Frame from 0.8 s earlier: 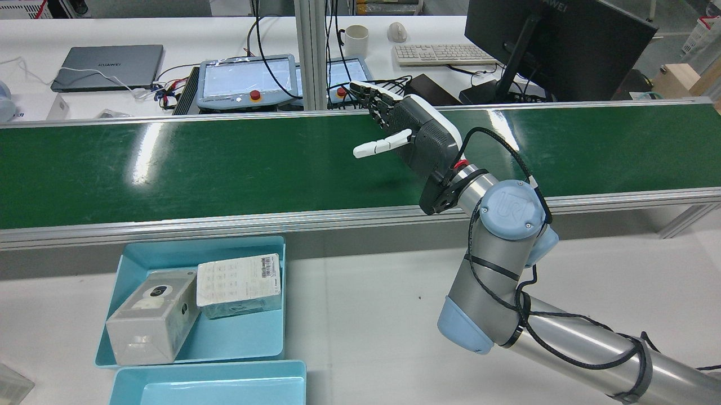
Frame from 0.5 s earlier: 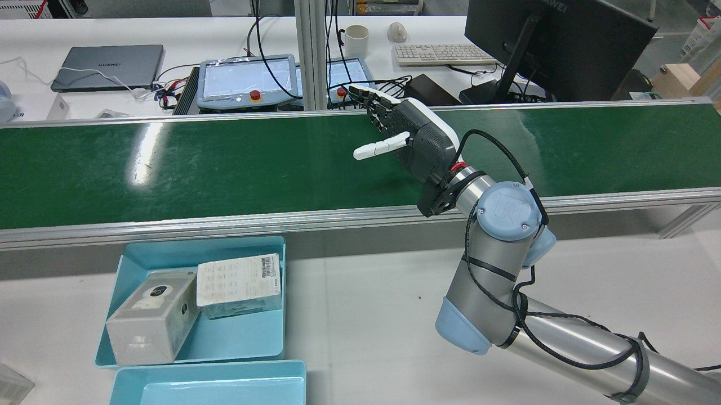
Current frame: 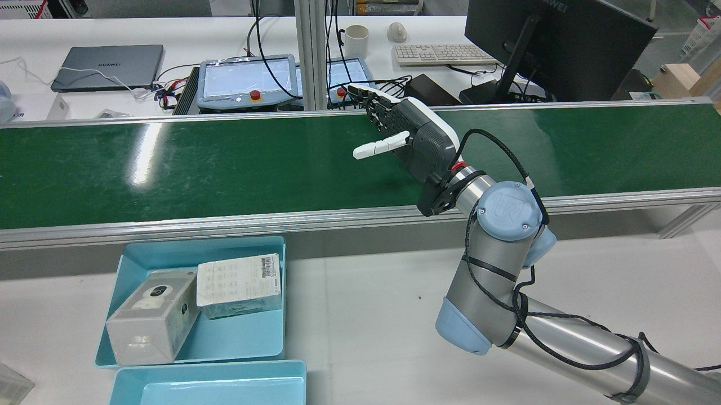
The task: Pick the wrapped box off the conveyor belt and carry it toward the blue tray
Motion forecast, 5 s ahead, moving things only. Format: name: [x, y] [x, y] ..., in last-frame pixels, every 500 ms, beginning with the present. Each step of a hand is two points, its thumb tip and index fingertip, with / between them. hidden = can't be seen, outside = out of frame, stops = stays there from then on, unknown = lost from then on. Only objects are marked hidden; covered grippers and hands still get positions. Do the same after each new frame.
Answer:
wrapped white box: hidden hidden hidden [2, 160] [10, 155] [27, 148] [44, 142] [63, 138] [83, 137] [119, 136] [155, 133]
wrapped box with camera picture: [153, 317] [153, 317] [166, 292] [166, 292] [166, 292] [167, 292] [168, 292] [169, 292] [169, 292] [171, 293] [209, 293]
metal reacher claw tool: hidden [30, 371] [77, 380] hidden [41, 328] [66, 323] [90, 317] [87, 317] [50, 323] [58, 309] [108, 286]
black and white robot hand: [355, 154]/[348, 88] [361, 148]/[349, 81] [363, 142]/[351, 78] [367, 142]/[363, 78] [363, 141]/[355, 80] [364, 142]/[357, 81] [365, 142]/[358, 82] [365, 143]/[360, 82] [366, 143]/[360, 82] [371, 143]/[365, 82] [377, 144]/[372, 84]

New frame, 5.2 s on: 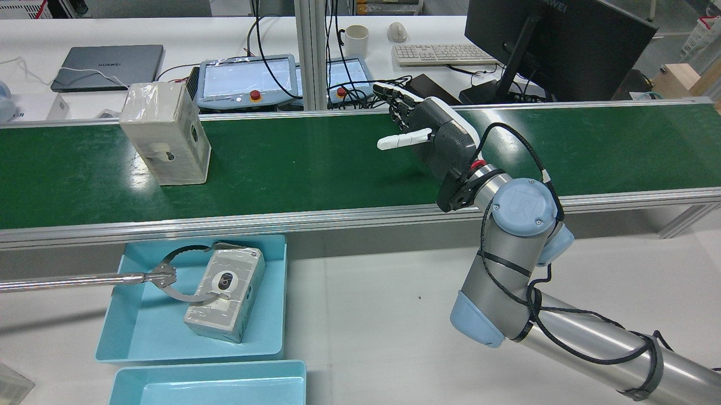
wrapped white box: [166, 133] [195, 132] [227, 130] [247, 129] [283, 128] [309, 127] [335, 126] [355, 126] [347, 134] [314, 116] [259, 151]
wrapped box with camera picture: [225, 292] [233, 295] [232, 297] [228, 293] [189, 390] [205, 393] [222, 396] stops
metal reacher claw tool: [126, 279] [136, 296] [131, 304] [124, 307] [61, 376] hidden hidden hidden hidden hidden hidden
black and white robot hand: [379, 144]/[374, 85] [378, 141]/[375, 83] [363, 150]/[359, 89] [359, 147]/[356, 84] [361, 151]/[356, 89] [356, 151]/[352, 90] [351, 151]/[348, 92] [347, 149]/[350, 96] [348, 139]/[343, 95] [334, 107]/[313, 65] [271, 154]/[256, 99]

